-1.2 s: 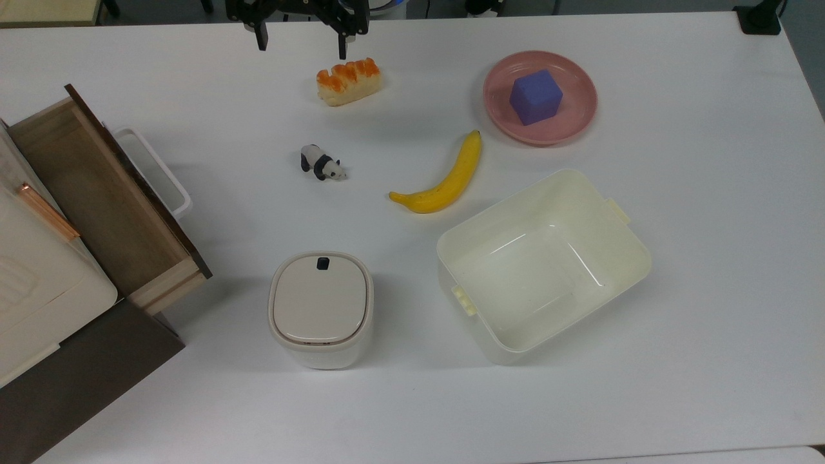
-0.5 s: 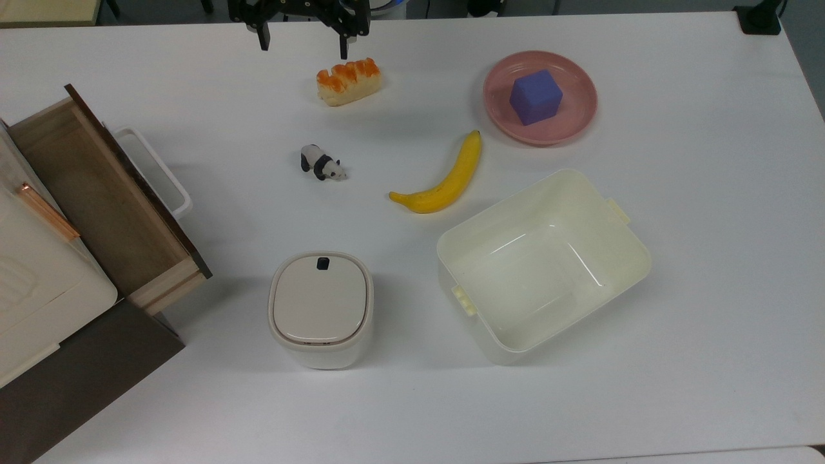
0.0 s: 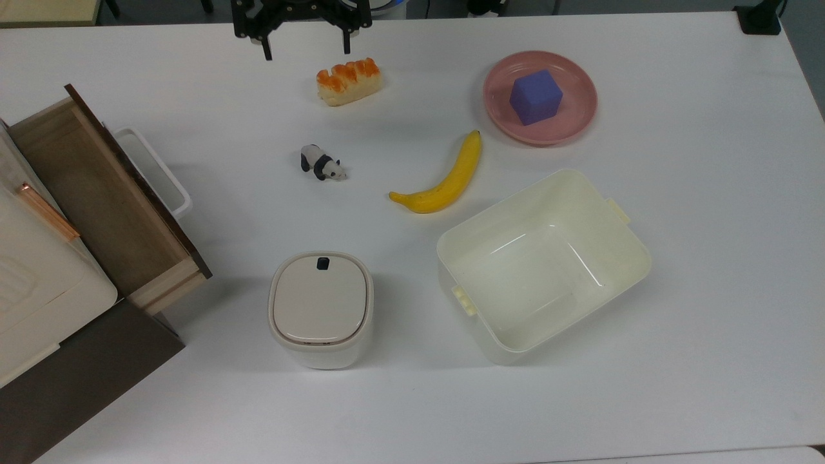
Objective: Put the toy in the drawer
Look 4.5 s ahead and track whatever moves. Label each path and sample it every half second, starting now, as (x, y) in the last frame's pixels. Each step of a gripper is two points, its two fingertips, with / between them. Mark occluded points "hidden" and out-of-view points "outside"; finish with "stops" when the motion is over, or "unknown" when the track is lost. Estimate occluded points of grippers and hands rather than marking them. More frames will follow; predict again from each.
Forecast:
black and white panda toy: (322, 162) (322, 162) (322, 162) (322, 162) (316, 160) (234, 140) (129, 138) hidden hidden hidden
gripper: (270, 54)/(342, 49) (281, 72)/(341, 49) (289, 114)/(340, 89) (298, 163)/(340, 138) (309, 171)/(326, 159) (230, 148)/(256, 139) (85, 127)/(119, 121) (58, 171)/(100, 164) (66, 170)/(133, 160) (201, 147)/(274, 138)

